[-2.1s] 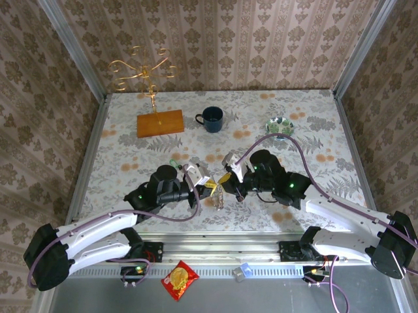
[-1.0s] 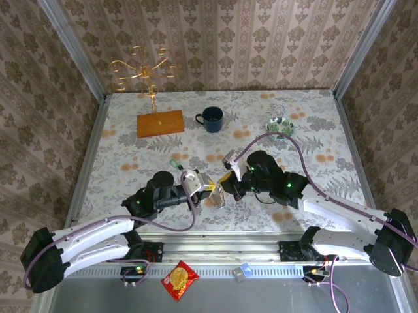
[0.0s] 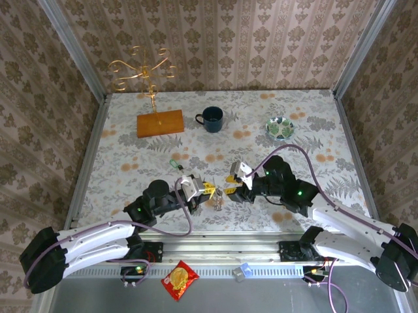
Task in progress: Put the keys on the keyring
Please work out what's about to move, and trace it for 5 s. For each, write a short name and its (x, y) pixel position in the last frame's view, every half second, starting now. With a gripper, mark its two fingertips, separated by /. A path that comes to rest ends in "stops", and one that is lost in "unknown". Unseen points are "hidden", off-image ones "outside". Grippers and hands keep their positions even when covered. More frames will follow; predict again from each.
metal keyring with small rings: (217, 196) (218, 197) (219, 198) (219, 199) (217, 201) (217, 202) (218, 202) (220, 202) (220, 204) (220, 205) (219, 202)
robot's right gripper: (224, 191)/(227, 181) (220, 190)/(221, 183) (218, 189)/(218, 189) (219, 189)/(219, 189) (217, 193)/(217, 193) (217, 194)/(217, 194) (222, 195)/(223, 185) (224, 201)/(226, 191) (221, 197)/(222, 193) stops

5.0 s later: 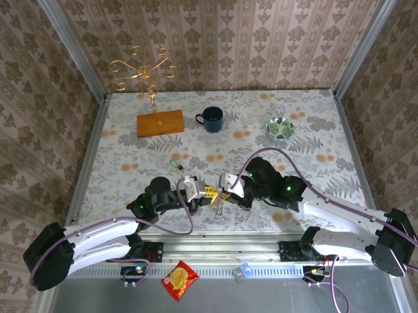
robot's right gripper: (223, 196)/(223, 196) (223, 200)/(223, 197) (226, 197)/(227, 189) (222, 195)/(222, 193) (223, 194)/(223, 194) (222, 195)/(222, 195) (226, 194)/(226, 188) (221, 194)/(222, 188) (222, 193)/(222, 193) (220, 194)/(220, 194) (225, 197)/(225, 187)

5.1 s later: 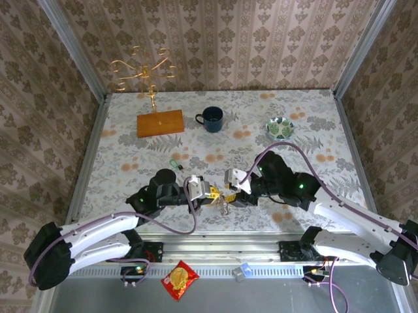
robot's right gripper: (226, 198)/(227, 188) (225, 199)/(226, 190) (225, 196)/(225, 192) (223, 195)/(223, 195) (225, 197)/(226, 192) (225, 195)/(226, 190) (223, 194)/(223, 194) (225, 193)/(225, 192) (221, 197)/(221, 196) (223, 194)/(223, 187) (222, 196)/(222, 191)

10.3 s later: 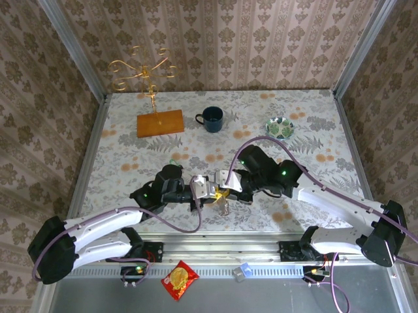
robot's right gripper: (224, 194)/(224, 194) (228, 196)/(229, 188) (225, 192)/(228, 187) (226, 191)/(230, 188) (227, 191)/(228, 191) (228, 191)/(228, 191) (230, 192)/(234, 186) (227, 195)/(228, 189) (228, 195)/(229, 188) (225, 193)/(225, 188) (224, 192)/(224, 191)

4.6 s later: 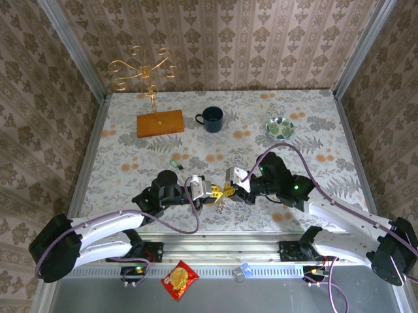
robot's right gripper: (224, 193)/(225, 189) (224, 191)/(224, 191) (224, 191)/(224, 191) (224, 193)/(224, 192) (225, 194)/(225, 187) (224, 192)/(224, 192) (224, 191)/(224, 190) (224, 193)/(224, 193) (223, 193)/(223, 191) (231, 194)/(233, 185) (228, 195)/(230, 186)

